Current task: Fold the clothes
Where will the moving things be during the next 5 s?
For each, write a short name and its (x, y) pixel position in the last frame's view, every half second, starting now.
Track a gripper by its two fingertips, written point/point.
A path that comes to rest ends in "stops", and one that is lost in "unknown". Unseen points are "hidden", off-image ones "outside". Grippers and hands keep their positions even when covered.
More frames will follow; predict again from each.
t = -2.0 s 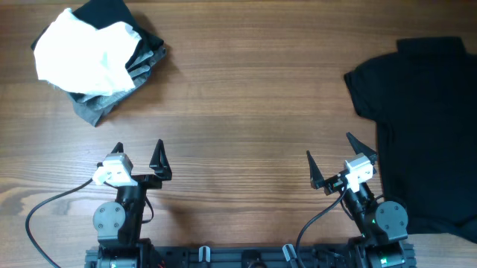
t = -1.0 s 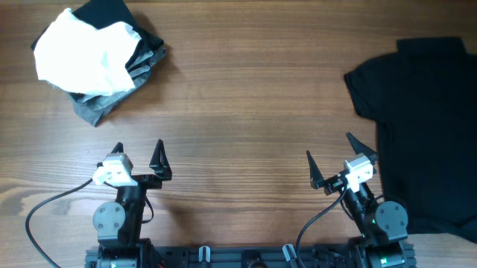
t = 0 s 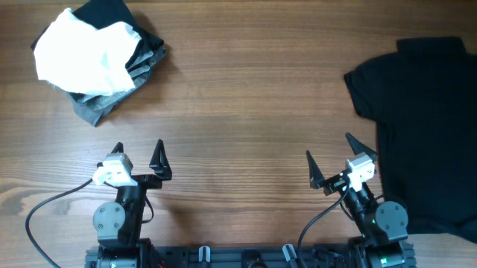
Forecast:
black t-shirt: (431, 136) (431, 136) (431, 136) (415, 135) (348, 134) (332, 136) (320, 135) (277, 128) (305, 114) (339, 108) (339, 108)
robot's left gripper: (122, 143)/(159, 141) (110, 132)/(148, 123) (121, 116)/(157, 102) (122, 118)/(158, 104) (118, 118)/(154, 103) (197, 102)/(226, 108) (226, 103)/(235, 105) (155, 118)/(178, 114) (159, 91)/(185, 88) (160, 91)/(189, 88) (218, 110)/(241, 117)
robot's right gripper: (307, 152)/(345, 135) (304, 133)/(339, 127) (350, 63)/(376, 76) (353, 93)/(355, 94) (222, 170)/(228, 163) (324, 87)/(342, 93) (350, 99)/(371, 110) (381, 109)/(401, 126) (399, 109)/(399, 110) (464, 66)/(475, 89) (406, 147)/(420, 161)

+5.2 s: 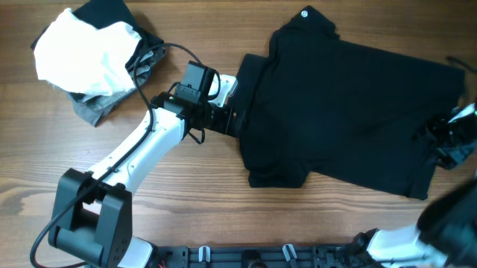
black t-shirt: (339, 108) (339, 108) (339, 108) (342, 109) (346, 111) stops
robot's left gripper: (220, 115)/(248, 124) (222, 121)/(245, 128) (223, 124)/(245, 131) (222, 126)/(245, 132) (221, 126)/(245, 133) (221, 127)/(245, 134) (221, 125)/(246, 133) (220, 125)/(247, 133) (220, 125)/(247, 133) (237, 125)/(263, 136) (243, 123)/(255, 124)
robot's right gripper: (411, 141)/(429, 160) (402, 173)/(415, 194) (410, 190)/(418, 206) (452, 205)/(452, 208) (430, 154)/(434, 171) (432, 182)/(433, 184) (431, 170)/(443, 191) (428, 186)/(434, 198) (461, 204)/(463, 221) (442, 134)/(446, 153) (405, 125)/(415, 142)

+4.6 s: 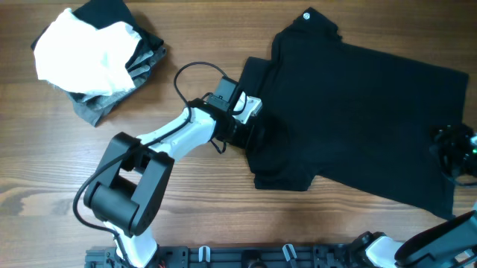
black t-shirt: (348, 113) (348, 113) (289, 124) (293, 126) (295, 127) (283, 124) (263, 120) (262, 120) (274, 120) (304, 117) (311, 116)
robot's left gripper: (243, 136)/(266, 145) (249, 123)/(253, 124) (179, 127)/(180, 127) (172, 110)/(192, 105) (203, 97)/(208, 99) (186, 91)/(189, 91) (165, 92)/(188, 91) (164, 91)/(189, 90) (171, 92)/(196, 91) (171, 92)/(197, 91) (193, 152)/(218, 153)
robot's right gripper: (427, 127)/(432, 146) (405, 125)/(415, 143) (401, 148)/(410, 163) (393, 160)/(393, 160) (413, 105)/(418, 115) (371, 157)/(380, 170) (358, 140)/(363, 149) (405, 111)/(416, 125) (370, 111)/(373, 113) (431, 77)/(452, 95) (404, 120)/(422, 148)

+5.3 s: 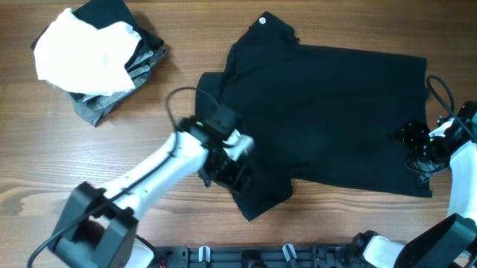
black t-shirt: (311, 116) (311, 116) (312, 114) (312, 114) (314, 110) (315, 105) (316, 100) (317, 95) stops
robot's left gripper: (224, 179)/(249, 189) (243, 216)/(248, 218) (245, 189)/(245, 189) (244, 187)/(244, 187) (243, 188)/(243, 188) (243, 136)/(243, 136) (235, 109)/(235, 109) (231, 108)/(231, 108) (212, 92)/(239, 103) (230, 124)/(241, 130) (214, 104)/(228, 110)
robot's right gripper: (389, 135)/(406, 163) (389, 136)/(407, 164) (392, 161)/(407, 188) (425, 180)/(430, 197) (419, 194)/(420, 194) (428, 156)/(428, 156) (431, 135)/(431, 135) (429, 123)/(430, 124) (421, 107)/(432, 131) (399, 128)/(409, 150) (399, 128)/(409, 150)

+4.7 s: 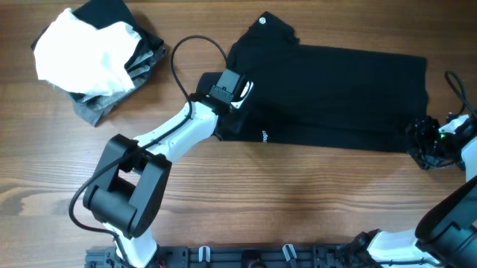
black t-shirt: (317, 93) (313, 94) (309, 95) (302, 97) (286, 104) (277, 114) (277, 120) stops
robot's left gripper: (233, 116)/(233, 116) (210, 99)/(226, 106) (212, 127)/(234, 135) (191, 129)/(216, 133) (174, 155)/(175, 155) (154, 158)/(172, 158) (148, 143)/(178, 141) (210, 41)/(229, 46) (220, 39)/(241, 48) (238, 43)/(239, 43) (222, 27)/(242, 35)
robot's right gripper: (399, 128)/(409, 150) (399, 128)/(410, 150) (397, 129)/(408, 152) (396, 131)/(407, 154) (391, 152)/(401, 174) (382, 163)/(382, 164) (411, 147)/(422, 169) (410, 100)/(421, 115) (407, 106)/(417, 121) (419, 104)/(432, 118) (382, 78)/(397, 87)

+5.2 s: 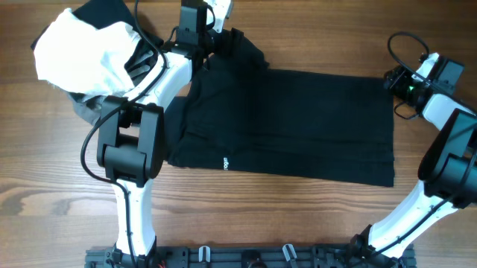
black t-shirt: (277, 121) (277, 121) (277, 122) (277, 123) (277, 128) (277, 132) (277, 135) (274, 140) (273, 142) (268, 141) (251, 137)
robot's left gripper: (222, 27)/(242, 35) (222, 28)/(243, 36) (242, 48)/(244, 50) (234, 40)/(234, 40) (222, 81)/(222, 81) (217, 96)/(217, 96) (216, 97)/(216, 97) (207, 120)/(207, 120) (195, 125)/(212, 127) (204, 118)/(204, 118) (174, 132)/(178, 131)
robot's right gripper: (385, 75)/(401, 86) (381, 82)/(382, 82) (382, 86)/(382, 87) (393, 79)/(393, 80) (391, 107)/(391, 107) (400, 88)/(401, 88) (390, 97)/(391, 98) (391, 116)/(392, 116) (388, 127)/(406, 140) (392, 123)/(409, 140) (378, 135)/(396, 154)

